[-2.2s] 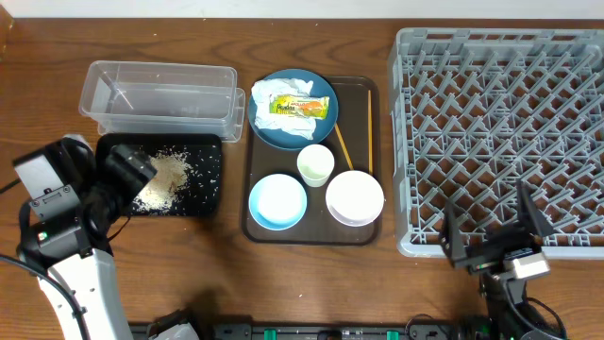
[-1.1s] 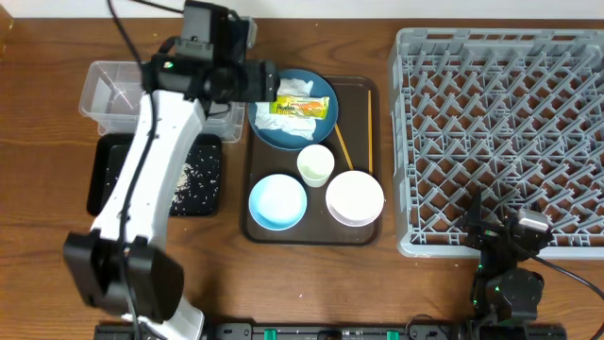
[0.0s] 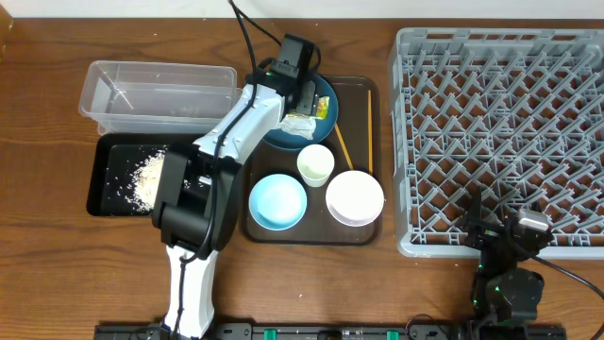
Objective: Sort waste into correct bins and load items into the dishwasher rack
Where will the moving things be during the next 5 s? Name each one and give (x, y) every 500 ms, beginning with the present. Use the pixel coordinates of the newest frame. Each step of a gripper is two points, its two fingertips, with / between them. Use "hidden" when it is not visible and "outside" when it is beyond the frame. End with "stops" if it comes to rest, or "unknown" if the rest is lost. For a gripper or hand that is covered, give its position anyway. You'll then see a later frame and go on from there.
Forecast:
yellow snack wrapper: (299, 106) (298, 103) (299, 103) (301, 104) (303, 105) (299, 80) (208, 87) hidden hidden (182, 104) (182, 104)
robot's left gripper: (278, 91)/(309, 97) (278, 96)/(311, 95) (280, 88)/(310, 104) (284, 98)/(302, 110) (292, 104)/(293, 105) (287, 77)/(288, 77) (188, 74)/(189, 74) (163, 86)/(163, 85) (163, 107)/(165, 85) (220, 68)/(238, 54) (283, 85)/(309, 90)

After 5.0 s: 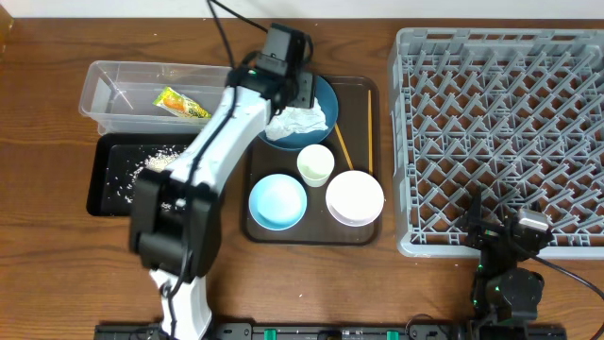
robot's left gripper: (283, 85)/(309, 90) (277, 94)/(301, 102) (287, 99)/(289, 100) (282, 77)/(285, 77) (279, 81)/(285, 82) (283, 85)/(291, 86) (282, 87)/(293, 89) (284, 114)/(296, 116) (289, 116)/(292, 116) (290, 112)/(291, 112) (267, 96)/(293, 100)

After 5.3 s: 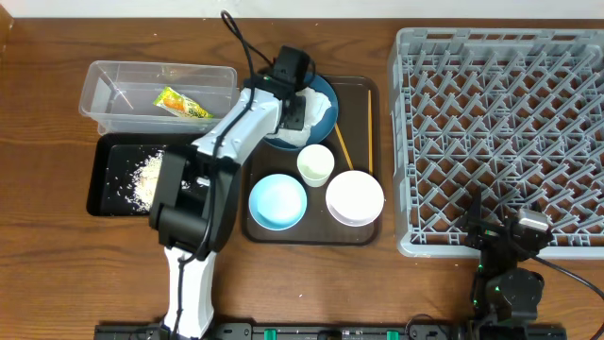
robot's left gripper: (270, 114)/(292, 117) (276, 114)/(286, 115) (281, 113)/(282, 113) (278, 97)/(279, 97) (281, 101)/(283, 101) (285, 106)/(290, 106) (285, 106)/(294, 105) (314, 105)/(328, 111) (309, 105)/(324, 112) (312, 109)/(314, 110) (313, 98)/(314, 99)

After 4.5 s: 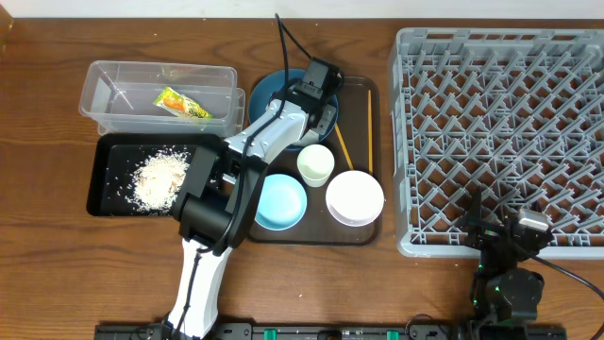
crumpled white napkin: (306, 121) (306, 120) (302, 121) (295, 118) (298, 120) (297, 115) (297, 98) (302, 97) (275, 82) (196, 78) (175, 103)
robot's left gripper: (312, 109)/(314, 110) (313, 98)/(314, 99) (304, 78)/(324, 85) (282, 91)/(302, 96) (294, 98)/(305, 101) (298, 94)/(299, 94) (293, 75)/(295, 75) (293, 76)/(294, 76) (249, 39)/(250, 39) (154, 47)/(155, 46) (147, 68)/(163, 59)

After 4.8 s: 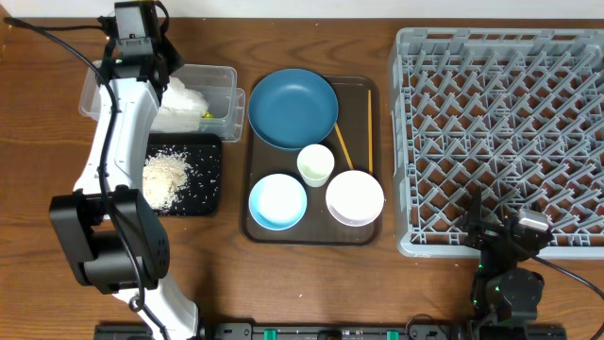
robot's left gripper: (143, 63)/(159, 53) (119, 73)/(135, 63) (4, 186)/(20, 142) outside/(6, 165) stops
robot's right gripper: (480, 187)/(533, 202) (480, 187)/(533, 202) (480, 187)/(533, 202) (480, 187)/(533, 202) (474, 179)/(524, 178) (500, 206)/(544, 183) (476, 97)/(531, 80) (311, 101)/(353, 68) (263, 181)/(291, 138) (275, 180)/(303, 157) (279, 167)/(302, 154)

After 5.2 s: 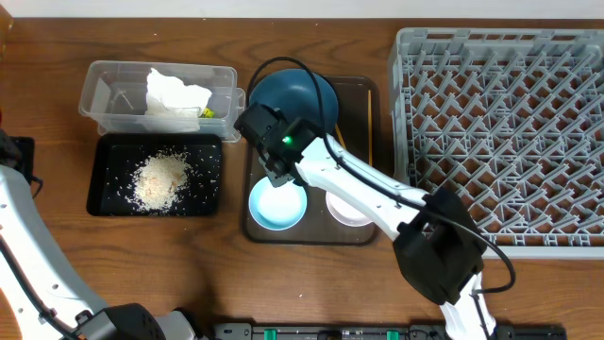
white cup: hidden hidden hidden (327, 127) (462, 68) (500, 84) (537, 100) (574, 116) (577, 116) (578, 127) (578, 141)
robot's right gripper: (283, 167)/(301, 158) (293, 172)/(302, 167) (297, 171)/(297, 171) (317, 115)/(317, 115) (453, 56)/(453, 56) (559, 89)/(559, 89) outside (595, 114)/(595, 114) (590, 119)/(589, 121) outside (598, 103)/(602, 117)

